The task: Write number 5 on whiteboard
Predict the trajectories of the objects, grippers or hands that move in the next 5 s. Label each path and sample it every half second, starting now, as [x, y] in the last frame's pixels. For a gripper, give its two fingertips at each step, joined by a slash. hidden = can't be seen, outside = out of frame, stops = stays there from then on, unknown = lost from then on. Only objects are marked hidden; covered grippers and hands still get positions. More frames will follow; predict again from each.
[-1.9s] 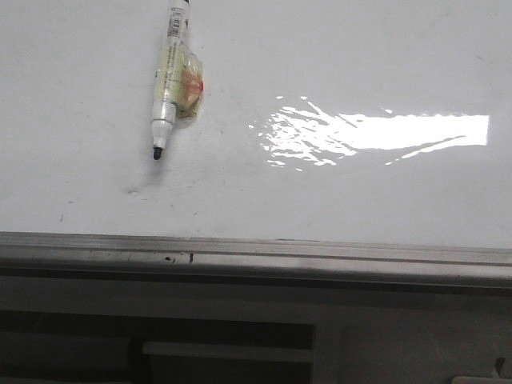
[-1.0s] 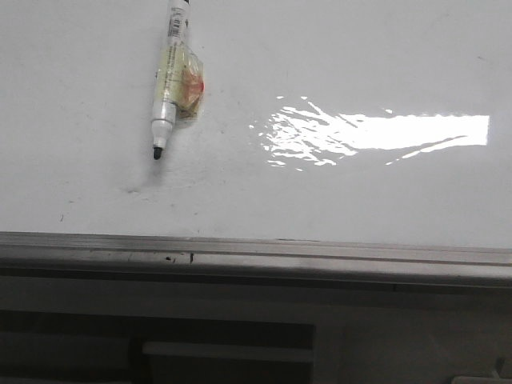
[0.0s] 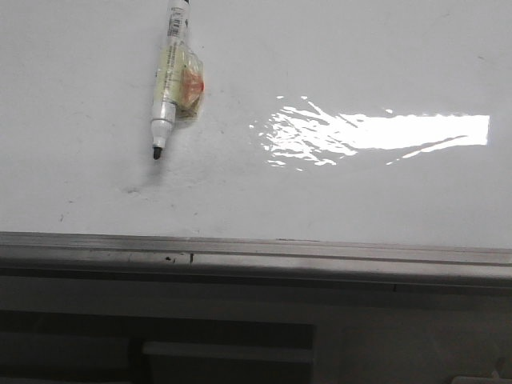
white marker with taped magnet: [174, 79] [174, 79] [174, 79] [185, 76] [243, 62] [300, 48] [316, 28] [316, 26] [319, 39] [371, 29] [359, 13]
left gripper: outside outside outside [148, 86]/[103, 96] [198, 123]/[165, 90] [248, 160]/[228, 84] [262, 126]/[244, 46] [264, 124]/[246, 44] [271, 121]/[250, 42] outside outside
right gripper: outside outside outside outside outside outside outside outside [298, 36]/[320, 32] [364, 16]/[375, 21] outside

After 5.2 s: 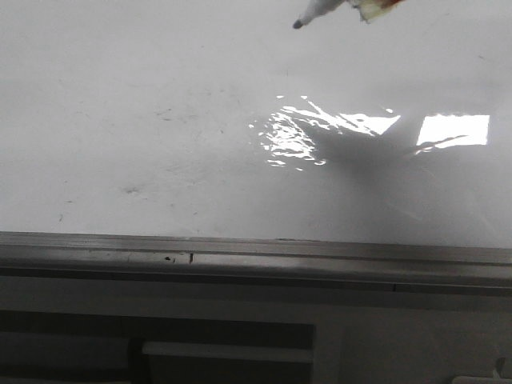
white marker with taped magnet: [352, 6] [384, 20] [401, 66] [416, 106] [418, 70] [420, 34] [402, 47] [407, 52] [412, 38] [394, 19] [374, 10]
right gripper: outside [374, 13]/[384, 16] [383, 58]/[393, 59] [400, 98]/[410, 98] [401, 59]/[411, 62] [402, 21]/[412, 26] [384, 38]/[395, 41] [389, 46]/[400, 47] outside outside outside

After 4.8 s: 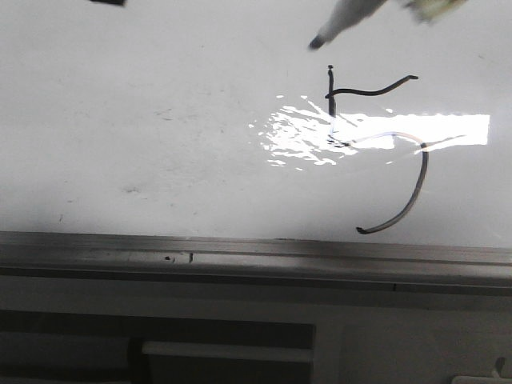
white marker with taped magnet: [384, 8] [359, 13] [334, 18] [324, 23] [239, 40] [207, 76] [206, 91] [209, 100] stops
left gripper: [123, 2]/[96, 0] [198, 51]/[168, 17] [273, 99]/[239, 33] [305, 121]/[268, 43] [241, 119]/[204, 28] [222, 143]/[232, 78] [243, 143]/[254, 73] [269, 134]/[267, 48] [234, 56]/[220, 0] outside outside
right gripper: outside outside [320, 10]/[336, 12] [319, 26]/[342, 12] outside outside outside outside outside outside outside

